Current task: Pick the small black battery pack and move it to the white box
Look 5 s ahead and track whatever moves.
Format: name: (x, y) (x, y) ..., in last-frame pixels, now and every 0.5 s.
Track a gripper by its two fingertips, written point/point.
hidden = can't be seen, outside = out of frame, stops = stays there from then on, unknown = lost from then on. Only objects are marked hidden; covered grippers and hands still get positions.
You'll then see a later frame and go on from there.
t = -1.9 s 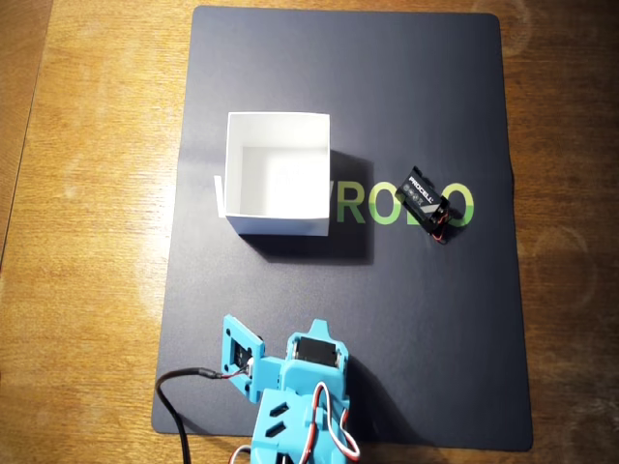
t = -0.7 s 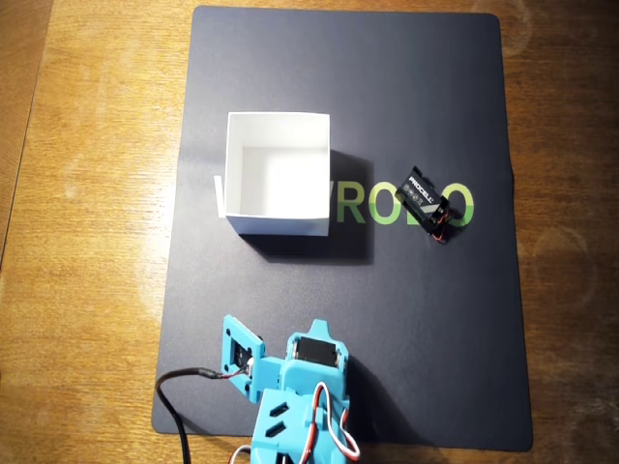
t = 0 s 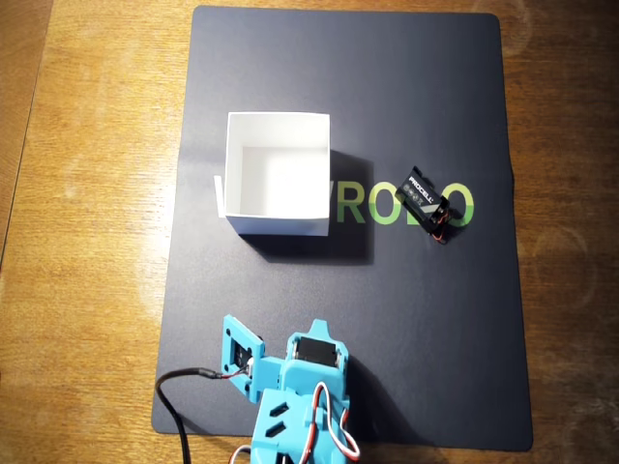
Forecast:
blue robot gripper: (320, 322)/(317, 334) (320, 322)/(317, 334) (320, 322)/(317, 334) (321, 317)/(318, 330) (326, 294)/(322, 309) (361, 245)/(356, 261) (397, 211)/(392, 226) (433, 176)/(428, 191) (442, 171)/(431, 193) (445, 174)/(427, 205) (436, 173)/(414, 212)

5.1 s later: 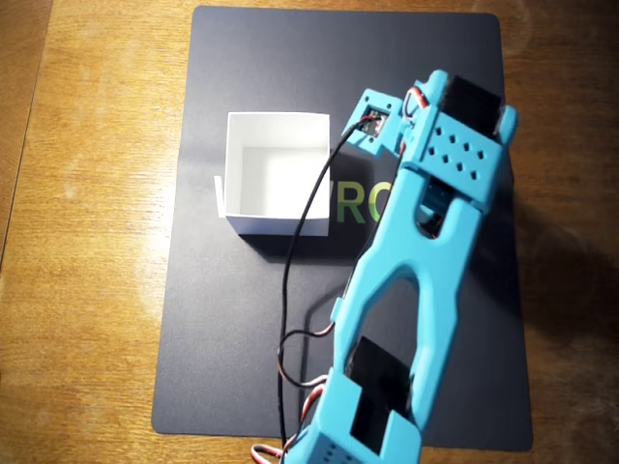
blue robot gripper: (432, 172)/(411, 212) (432, 175)/(412, 213) (433, 182)/(415, 218) (433, 182)/(415, 218) (432, 180)/(412, 216) (431, 179)/(409, 213) (432, 180)/(410, 213) (432, 185)/(414, 214) (433, 189)/(417, 215) stops

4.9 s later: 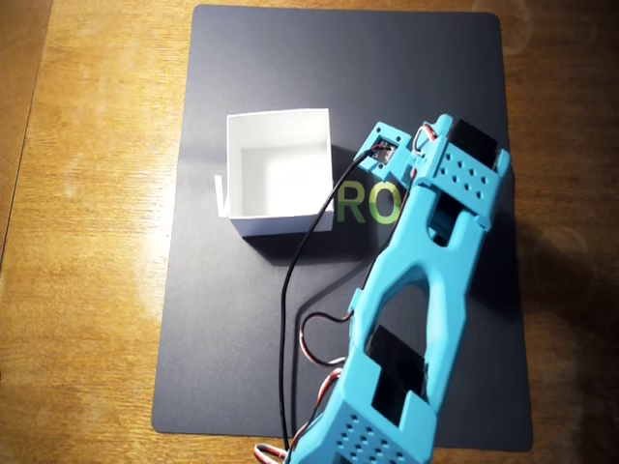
small black battery pack: hidden hidden hidden hidden hidden (246, 73) (268, 131) (293, 160) (289, 163) stops
blue robot gripper: (435, 192)/(420, 218) (438, 187)/(422, 213) (434, 164)/(419, 192) (364, 101)/(354, 133) (280, 59)/(288, 90) (232, 60)/(258, 87) (256, 119)/(279, 145) (281, 146)/(301, 174) (280, 148)/(296, 178) (279, 146)/(293, 184) (275, 123)/(285, 181)

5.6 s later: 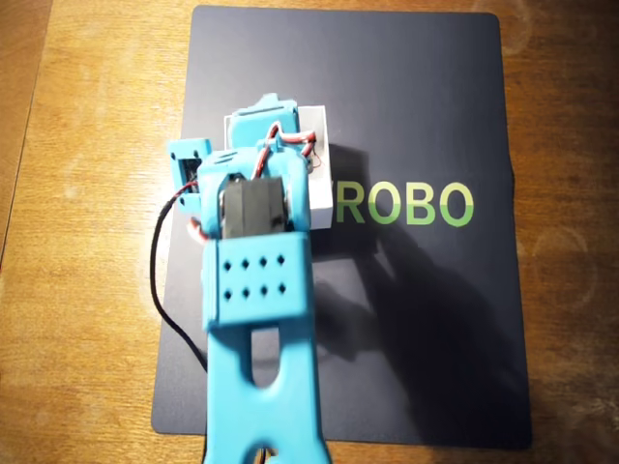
blue robot gripper: (271, 95)/(276, 179) (289, 161)/(288, 244) (306, 228)/(301, 310) (308, 270)/(303, 339) (305, 284)/(300, 339) (305, 286)/(301, 338) (304, 308)/(301, 336) (303, 317)/(301, 335) stops

